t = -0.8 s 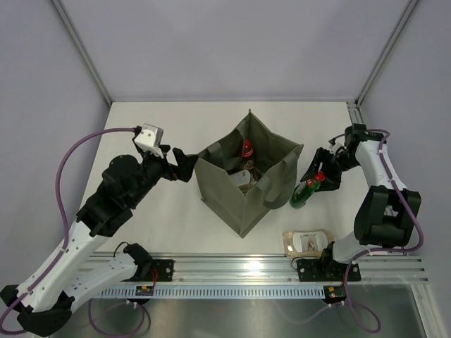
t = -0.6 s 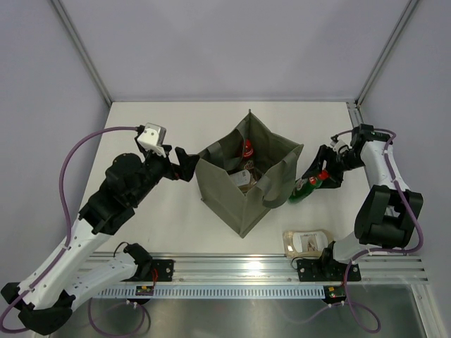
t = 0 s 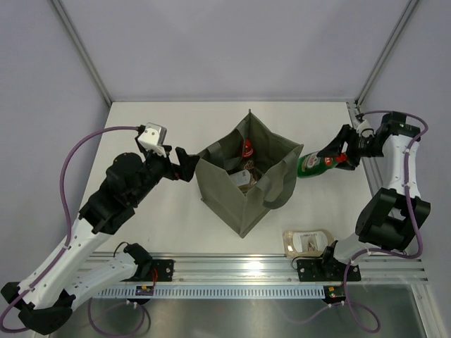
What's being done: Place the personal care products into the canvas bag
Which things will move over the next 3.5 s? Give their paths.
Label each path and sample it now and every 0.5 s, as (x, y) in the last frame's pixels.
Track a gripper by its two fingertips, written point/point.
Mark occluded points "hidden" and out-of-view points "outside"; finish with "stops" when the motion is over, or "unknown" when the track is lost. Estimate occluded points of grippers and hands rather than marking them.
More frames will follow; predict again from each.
green Fairy soap bottle: (319, 164) (321, 112) (269, 124) (252, 145) (246, 161) (254, 174) stops
robot's left gripper: (172, 147)/(198, 155) (173, 146)/(199, 154) (171, 146)/(197, 154) (167, 146)/(193, 153) (165, 146)/(191, 154) (163, 148)/(190, 155) (159, 155)/(185, 157) (151, 160)/(177, 154)
robot's right gripper: (318, 155)/(326, 164) (325, 103)/(332, 110) (272, 115)/(277, 113) (256, 135)/(259, 128) (237, 150)/(242, 146) (240, 133)/(249, 118) (304, 100)/(326, 97) (321, 124)/(346, 125)

